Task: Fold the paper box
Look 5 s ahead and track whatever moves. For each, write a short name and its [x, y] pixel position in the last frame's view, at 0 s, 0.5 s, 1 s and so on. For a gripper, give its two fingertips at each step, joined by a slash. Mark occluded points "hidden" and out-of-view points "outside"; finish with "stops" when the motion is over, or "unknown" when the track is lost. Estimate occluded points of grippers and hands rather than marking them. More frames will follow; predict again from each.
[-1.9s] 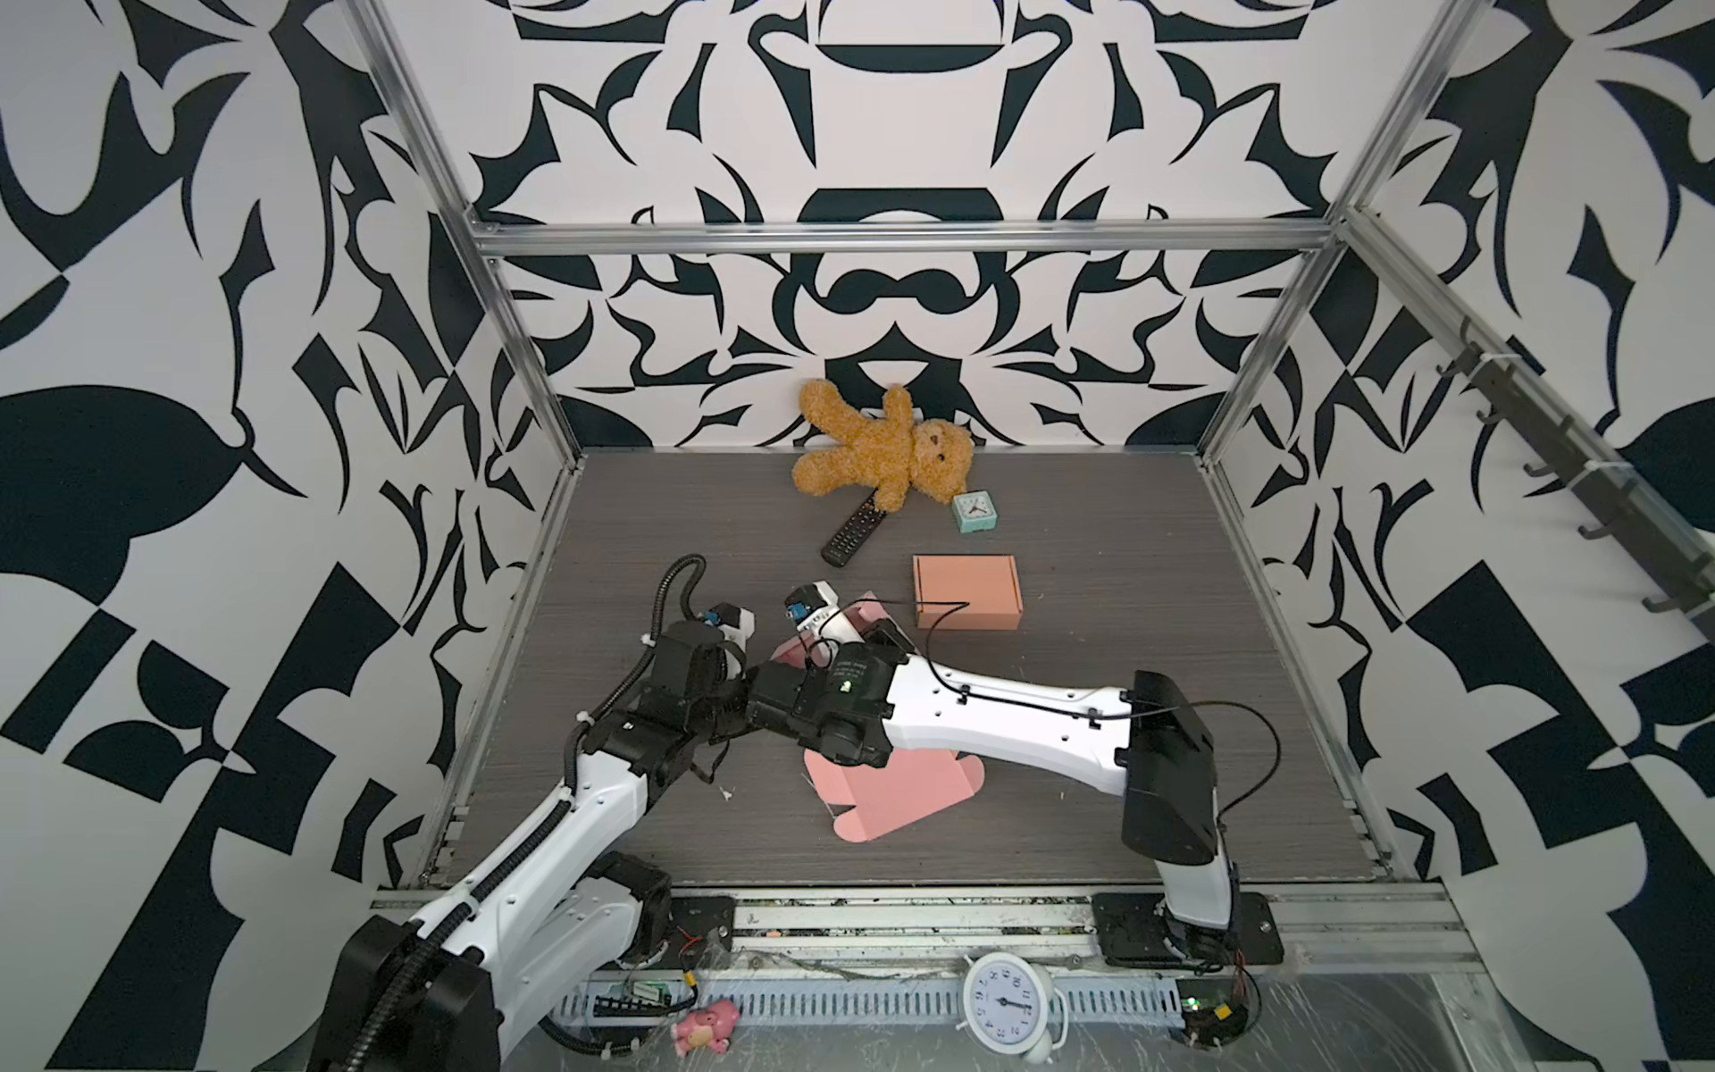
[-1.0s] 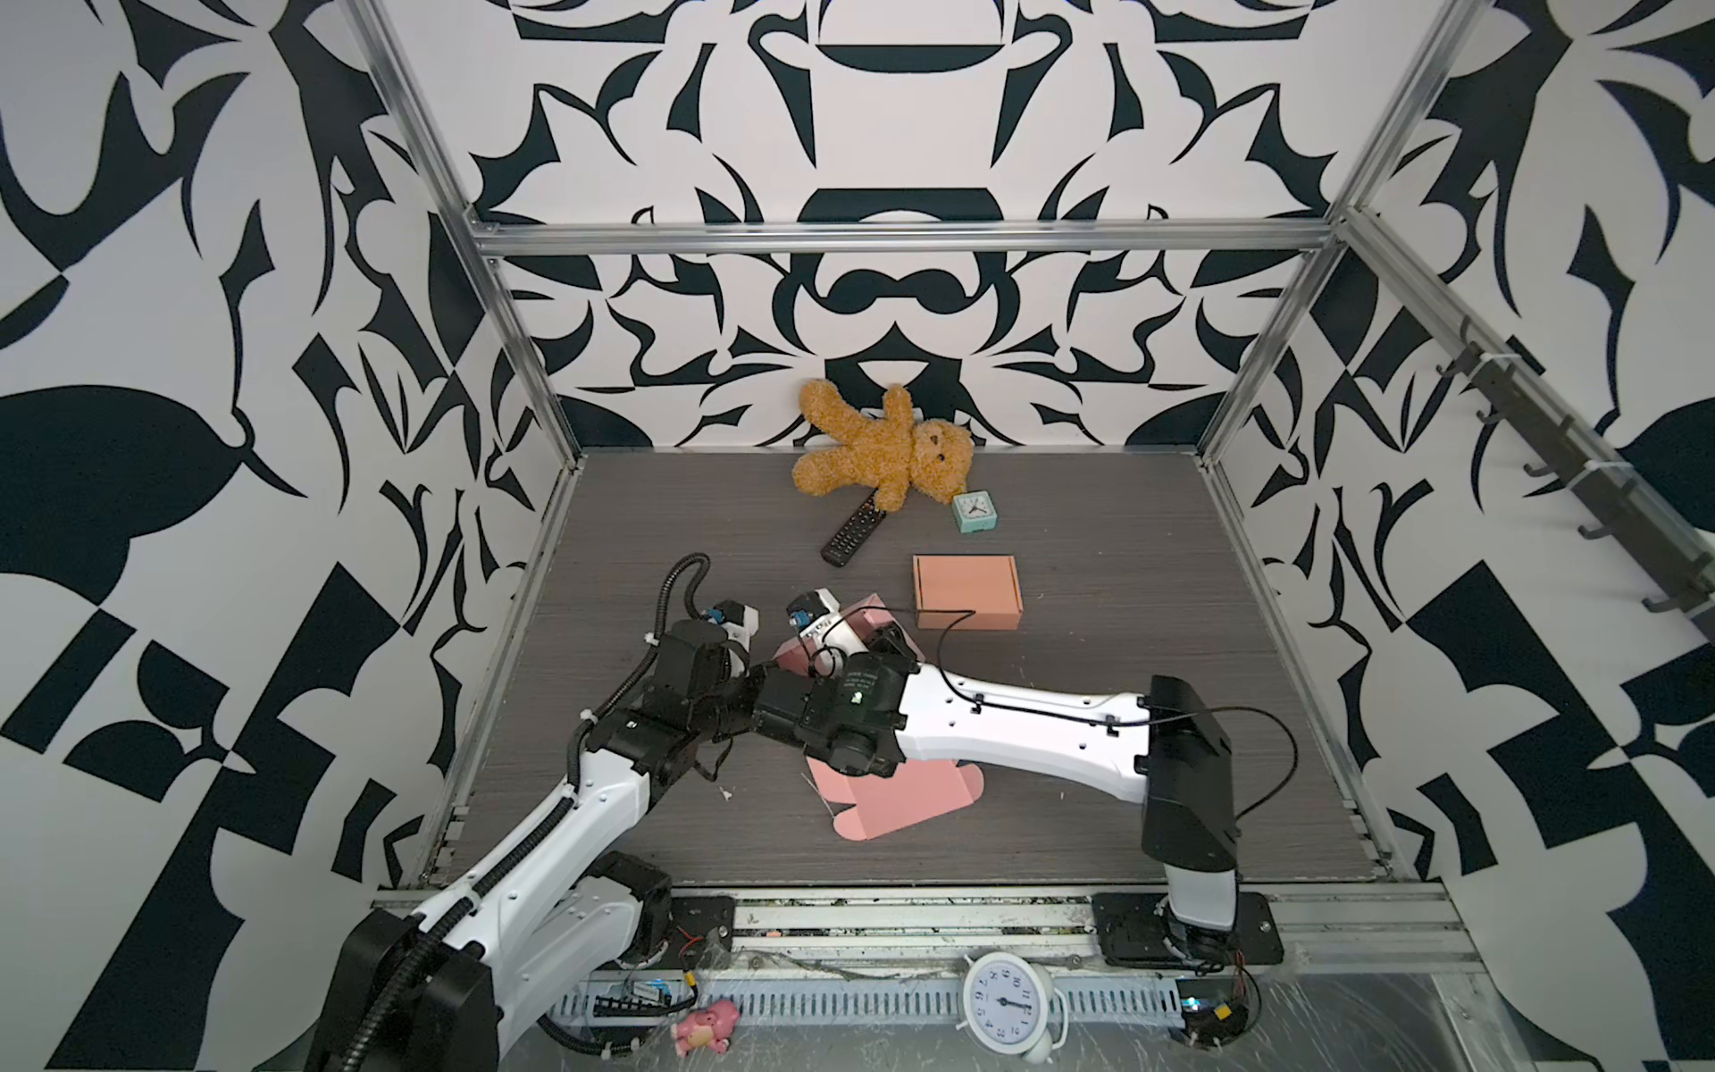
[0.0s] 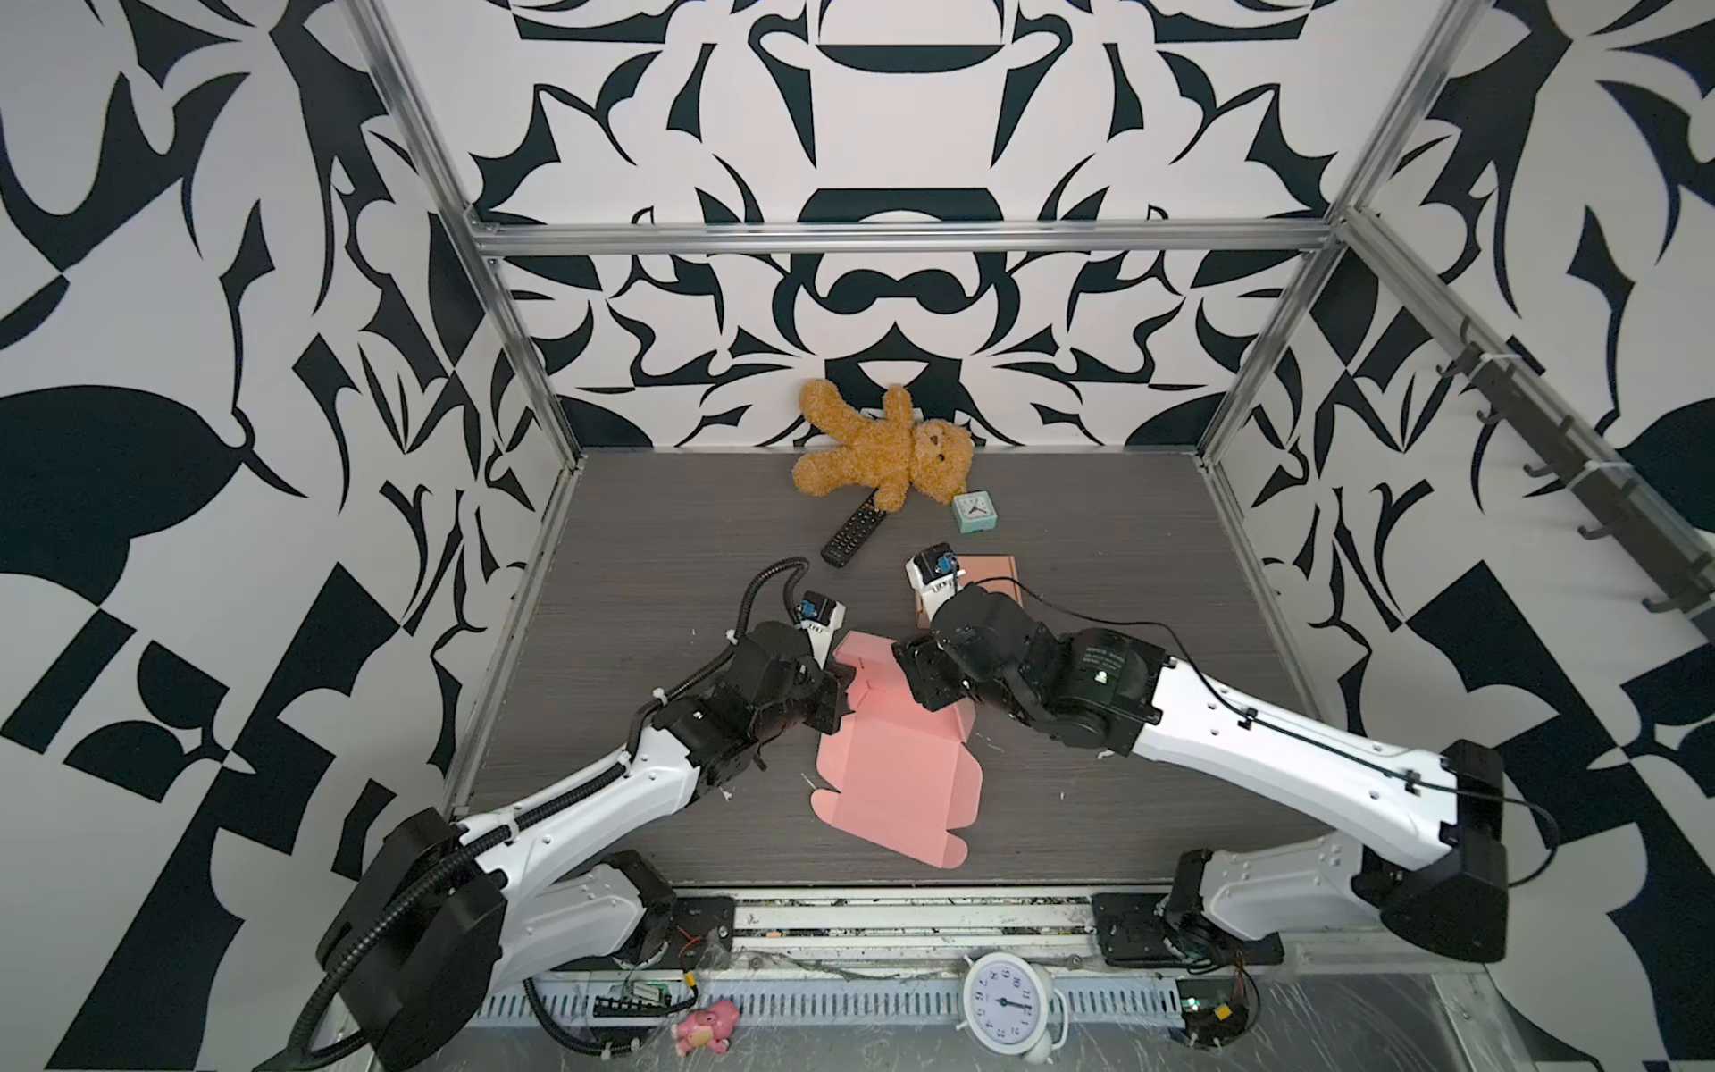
pink paper box: [898, 748] [897, 755] [888, 758] [886, 763] [885, 761] [886, 759] [888, 755] [891, 744] [895, 733] [902, 718] [905, 701]
robot's left gripper: [850, 672]/[854, 673] [868, 664]/[872, 667] [861, 679]/[865, 681] [867, 680]/[871, 683] [861, 678]/[872, 685] [851, 690]/[868, 700] [832, 713]/[857, 722] [806, 711]/[837, 715] [790, 710]/[819, 709] [790, 731]/[823, 724] [802, 740]/[834, 729]
robot's right gripper: [893, 649]/[933, 632] [896, 662]/[933, 647] [892, 683]/[926, 673] [892, 690]/[924, 681] [899, 692]/[932, 683] [900, 699]/[939, 685] [906, 700]/[946, 684] [901, 701]/[938, 687] [927, 700]/[961, 694] [943, 690]/[973, 692] [960, 700]/[988, 705]

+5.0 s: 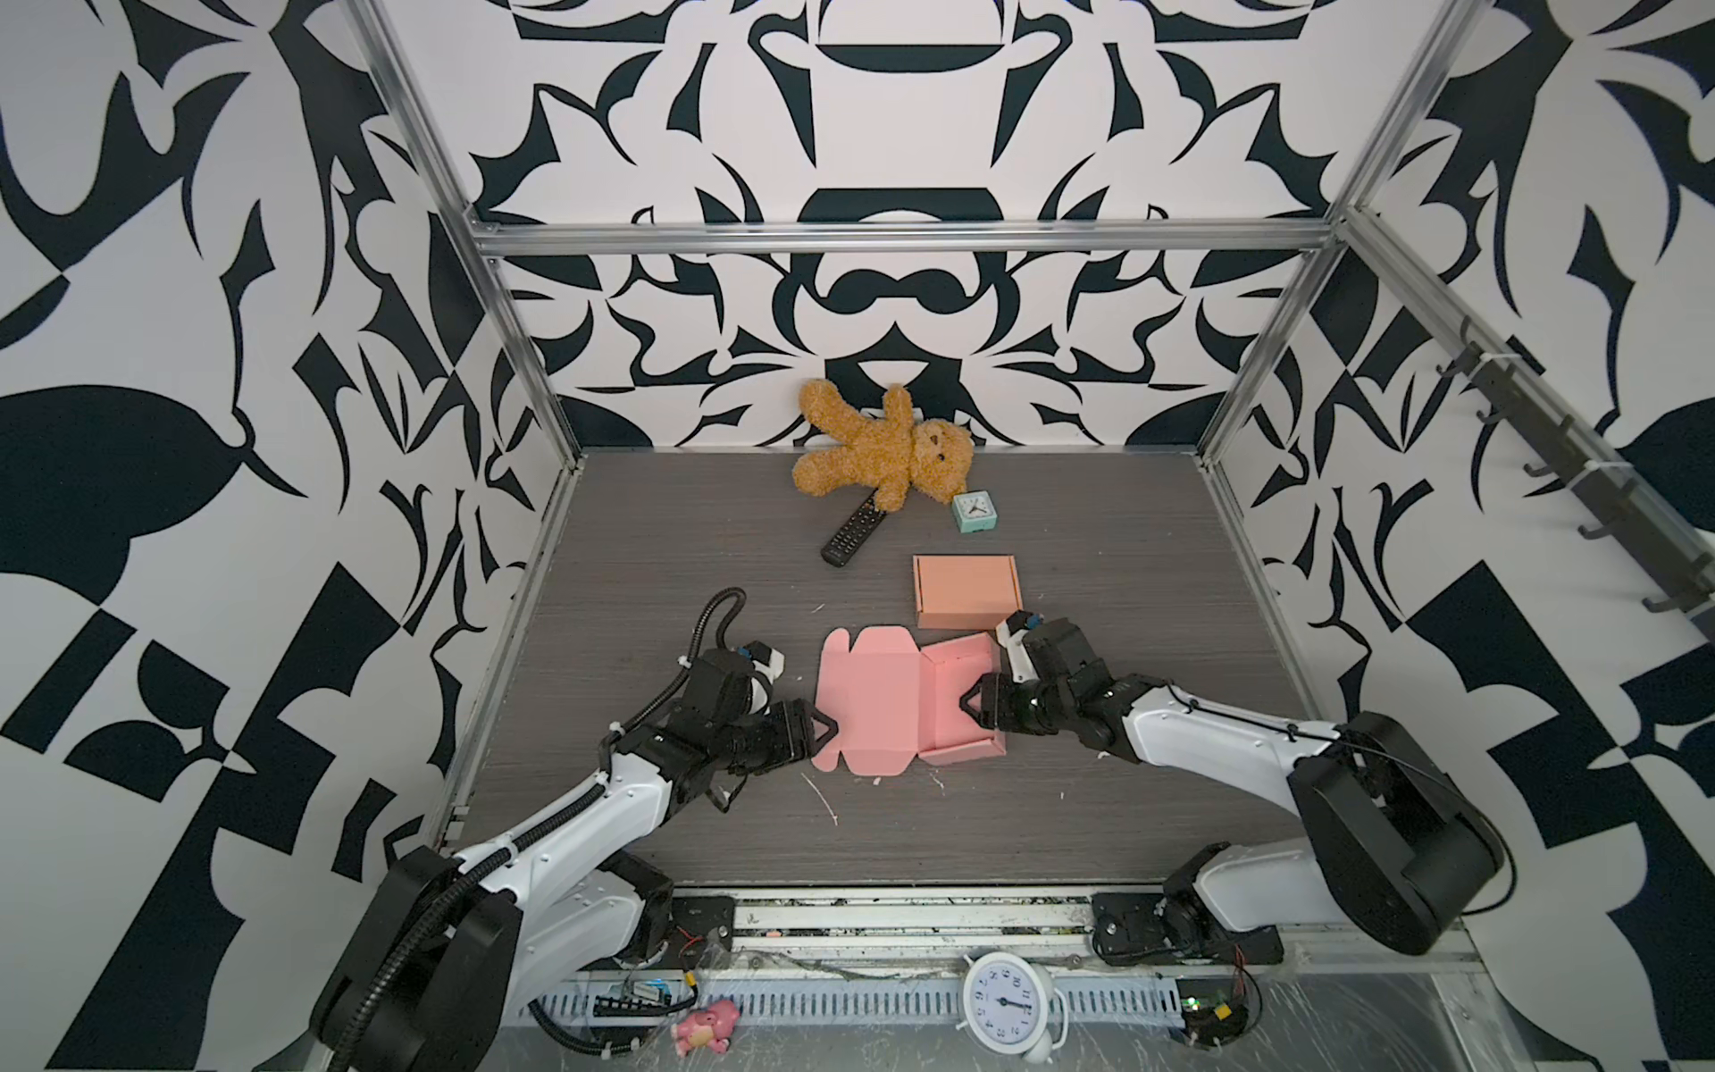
robot's left gripper: [803, 739]/[835, 728] [795, 737]/[826, 722] [813, 738]/[841, 722] [834, 719]/[848, 708] [838, 708]/[844, 705] [835, 713]/[838, 711] [838, 691]/[842, 690] [829, 695]/[834, 695] stops
robot's right gripper: [961, 702]/[990, 707] [966, 710]/[995, 714] [965, 708]/[993, 712] [964, 708]/[993, 713] [964, 710]/[1003, 716] [976, 710]/[1023, 716] [998, 704]/[1049, 708] [966, 654]/[1010, 643] [906, 627]/[942, 601] [880, 622]/[910, 595] [878, 641]/[902, 616]

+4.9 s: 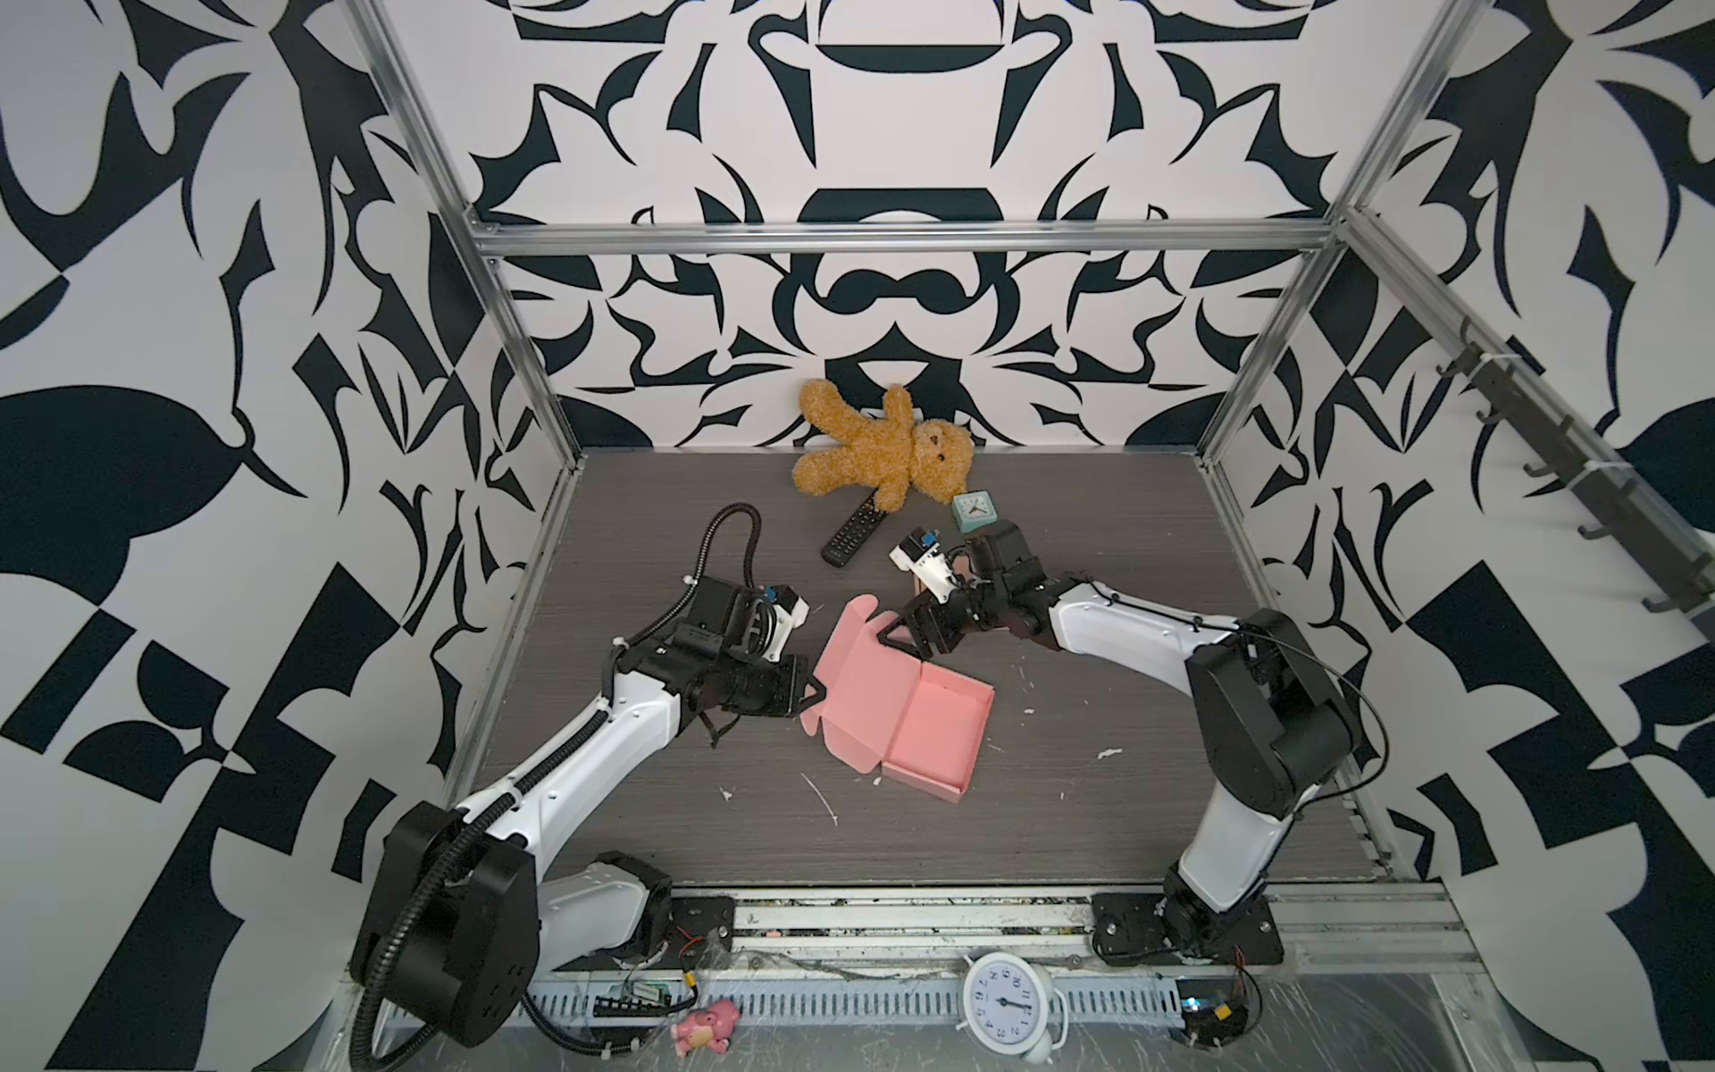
robot's right gripper: [878, 638]/[904, 612] [880, 642]/[898, 622] [884, 639]/[897, 625] [893, 644]/[900, 635] [901, 648]/[906, 643] [916, 647]/[916, 646] [943, 668]/[944, 668] [963, 671]/[965, 671] [964, 673]/[965, 672] [956, 676]/[963, 672] [949, 653]/[958, 649]

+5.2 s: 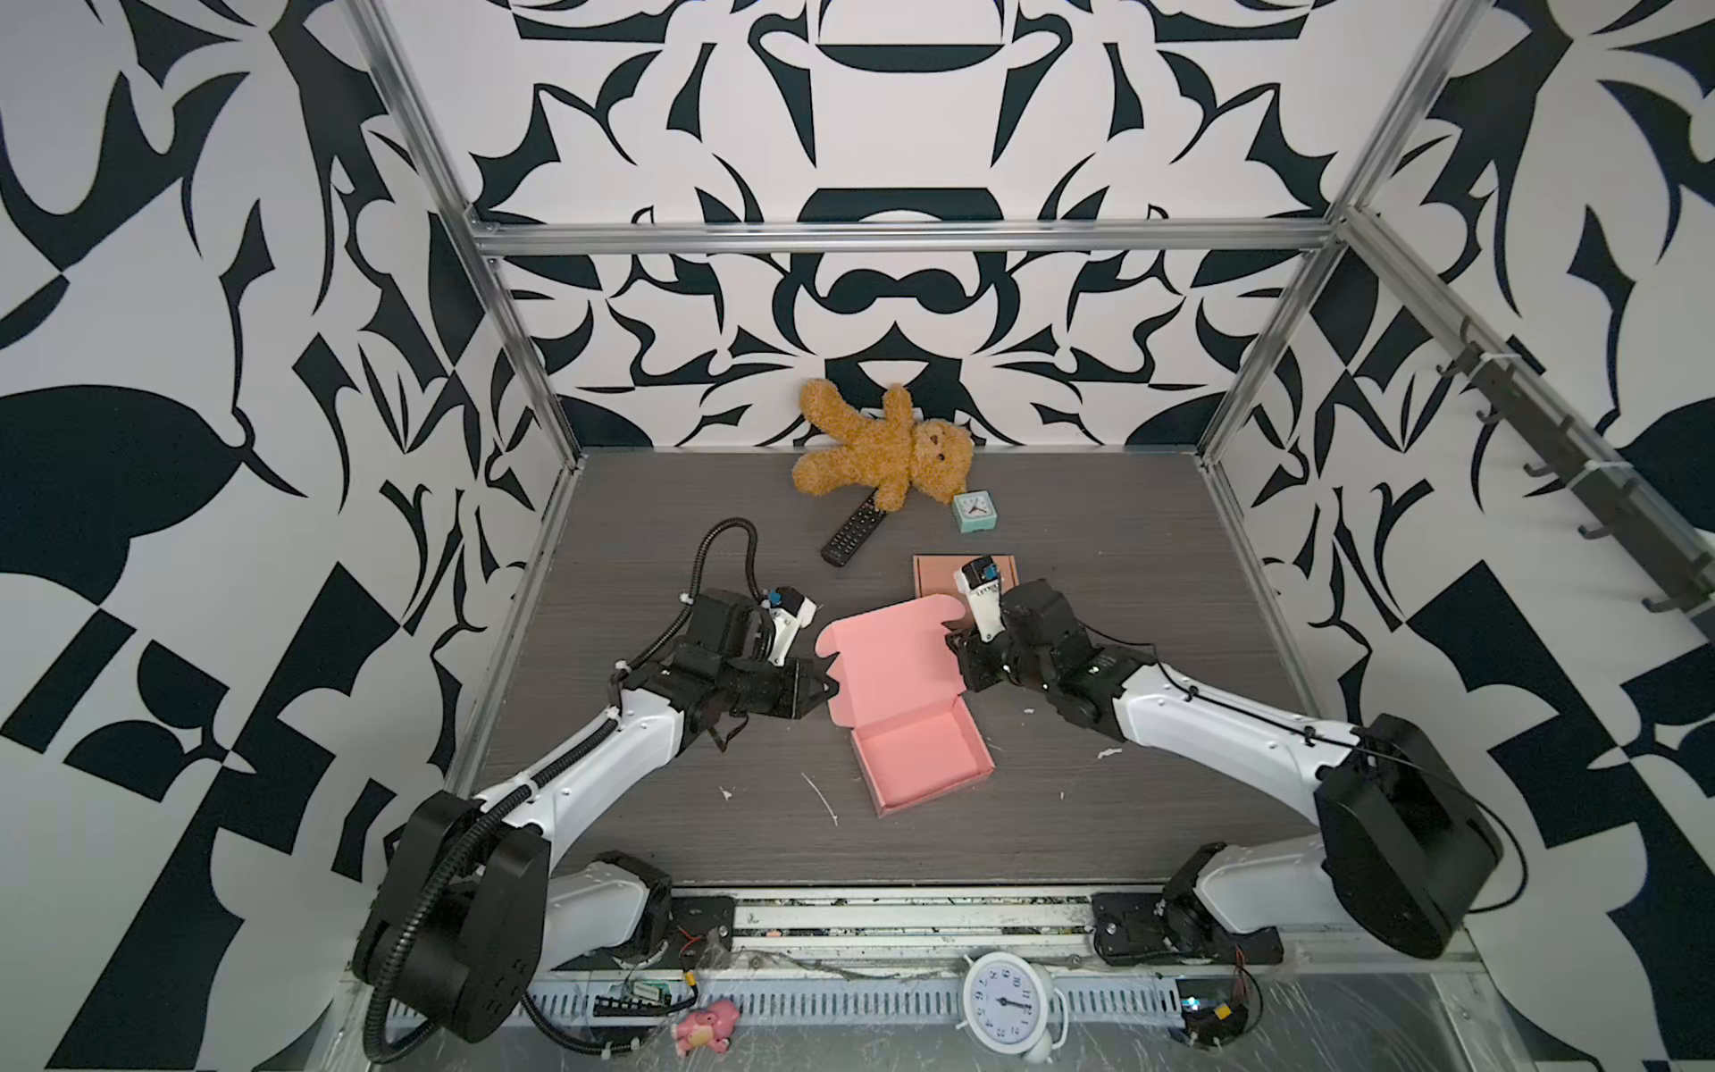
pink paper box: [903, 702] [902, 697] [900, 694] [900, 694] [897, 685] [895, 675] [892, 669] [895, 682] [906, 698] stops
robot's left gripper: [836, 688]/[837, 689] [834, 688]/[835, 688] [830, 673]/[838, 675] [831, 669]/[833, 669] [827, 639]/[829, 639] [836, 625]/[841, 626] [843, 632]/[847, 633] [844, 647]/[848, 647] [849, 683]/[856, 686] [851, 695]/[858, 697] [857, 709]/[863, 712]
robot's right gripper: [946, 640]/[953, 637] [948, 640]/[949, 640] [951, 637]/[952, 636] [951, 638]/[952, 638] [941, 621]/[943, 621] [943, 625]/[948, 623] [947, 628]/[951, 627] [948, 645]/[953, 644] [952, 668]/[958, 665] [957, 689]/[964, 686] [959, 701]/[971, 695]

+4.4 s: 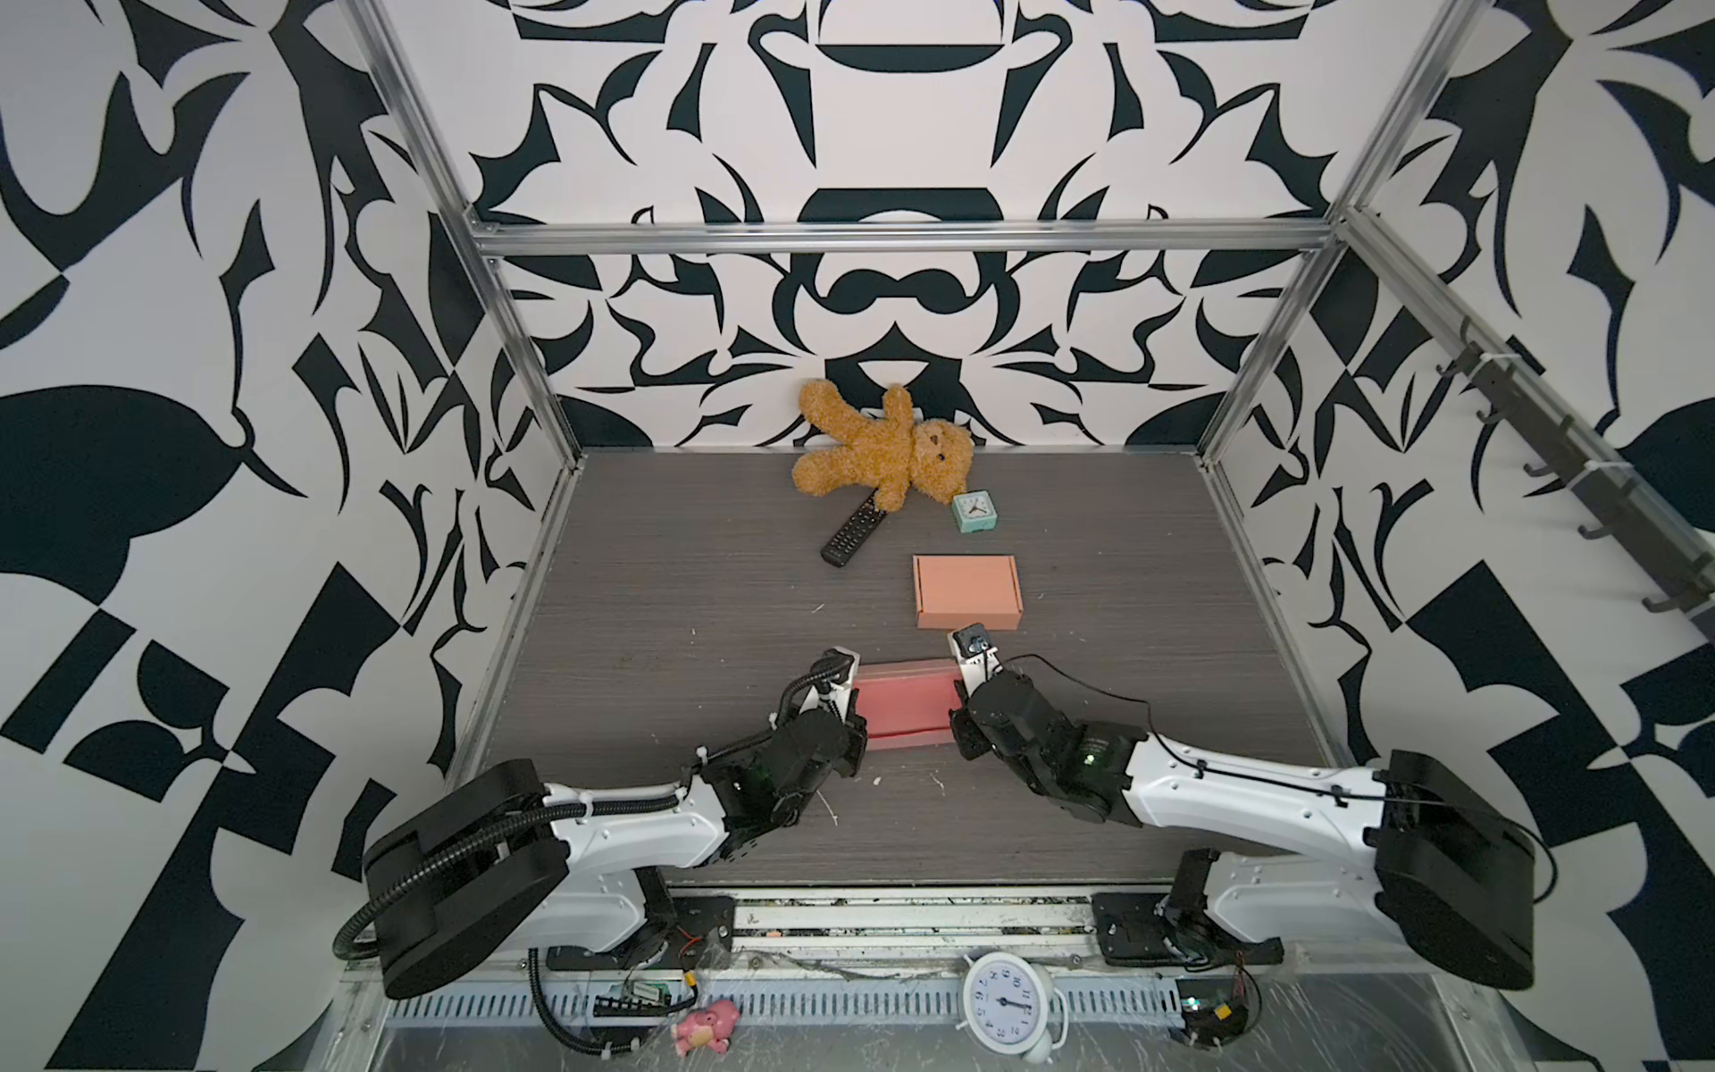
robot's left gripper: [851, 690]/[858, 693] [856, 708]/[863, 711] [857, 711]/[864, 713] [859, 712]/[866, 714] [859, 713]/[867, 716] [858, 713]/[868, 717] [847, 717]/[886, 735] [813, 733]/[876, 765] [816, 691]/[875, 706] [842, 701]/[878, 703] [856, 707]/[881, 709]
robot's right gripper: [955, 685]/[962, 682] [959, 699]/[970, 694] [962, 720]/[992, 706] [949, 745]/[986, 718] [957, 740]/[1005, 703] [948, 693]/[1005, 668] [950, 691]/[1008, 680] [949, 693]/[1005, 684] [948, 700]/[1002, 692] [944, 704]/[996, 696] [943, 710]/[993, 702]

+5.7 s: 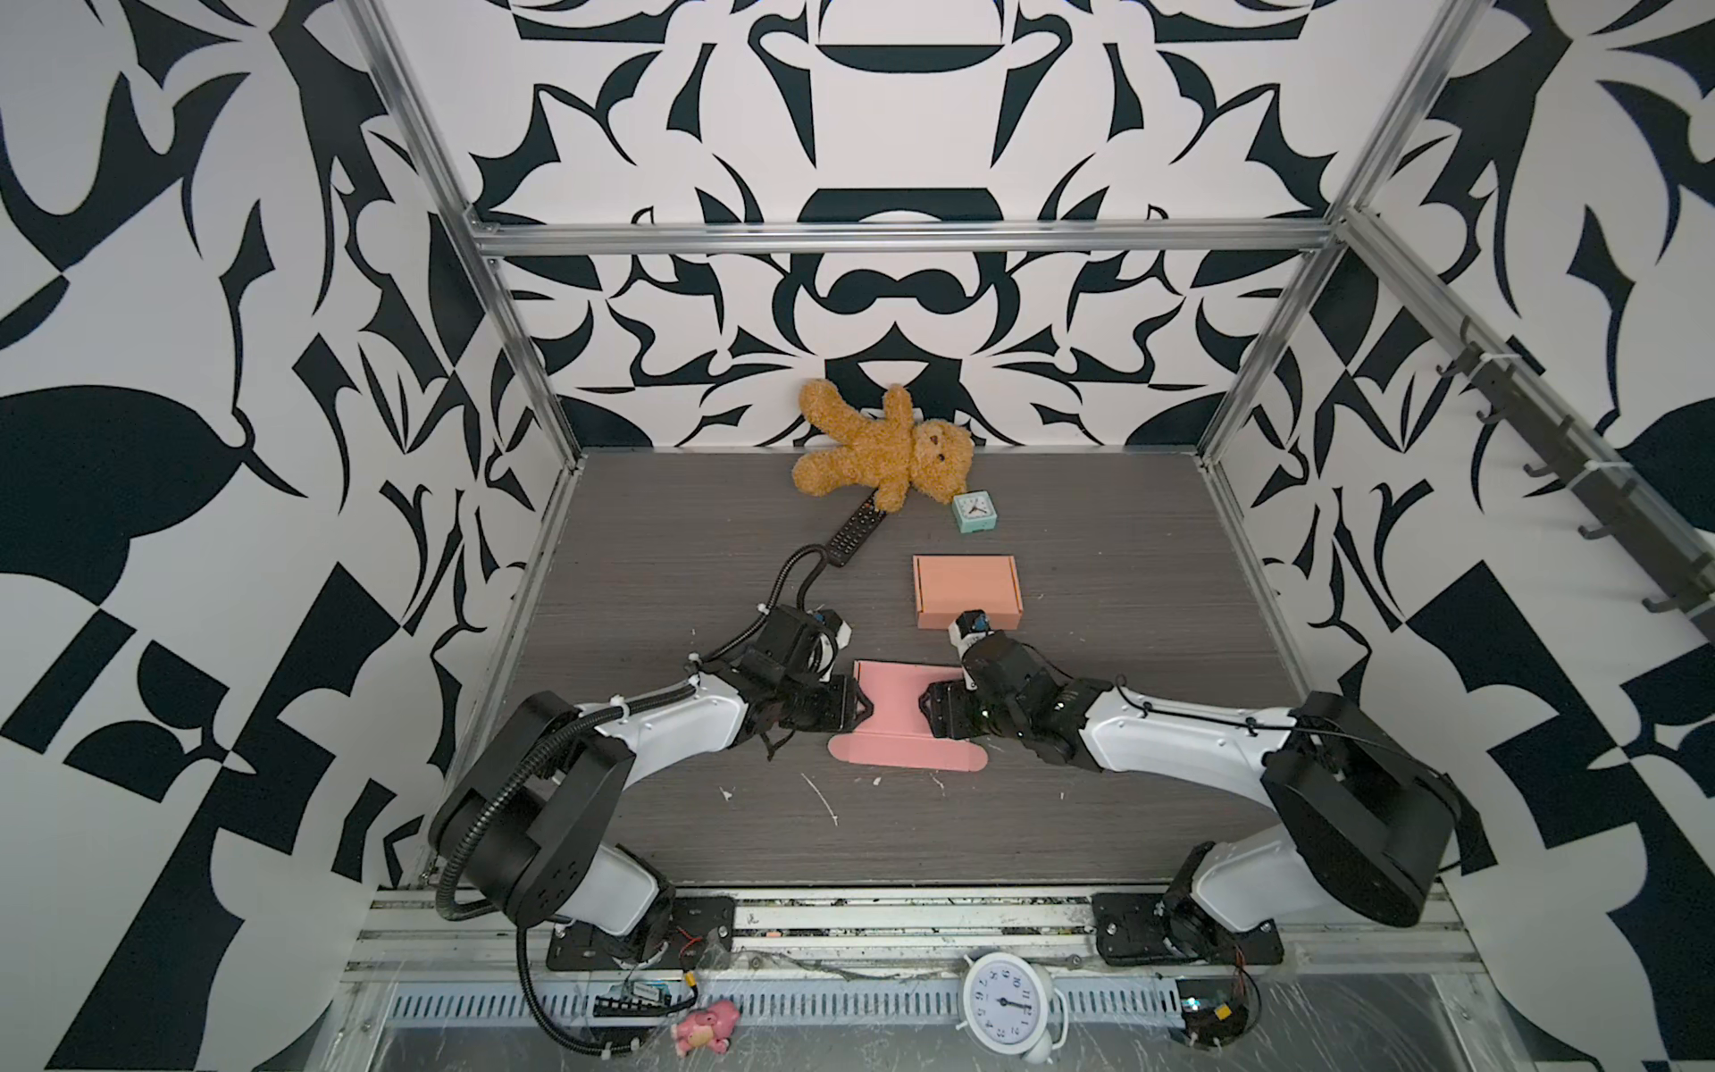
robot's left gripper: [851, 709]/[871, 710] [835, 705]/[854, 704] [822, 708]/[857, 707] [811, 713]/[849, 714] [825, 737]/[861, 740] [832, 751]/[868, 753] [831, 751]/[866, 753] [833, 748]/[868, 750] stops
robot's right gripper: [921, 704]/[966, 697] [907, 697]/[952, 689] [929, 695]/[981, 687] [952, 708]/[1017, 701] [930, 752]/[994, 739] [914, 758]/[976, 745] [907, 758]/[969, 746] stops

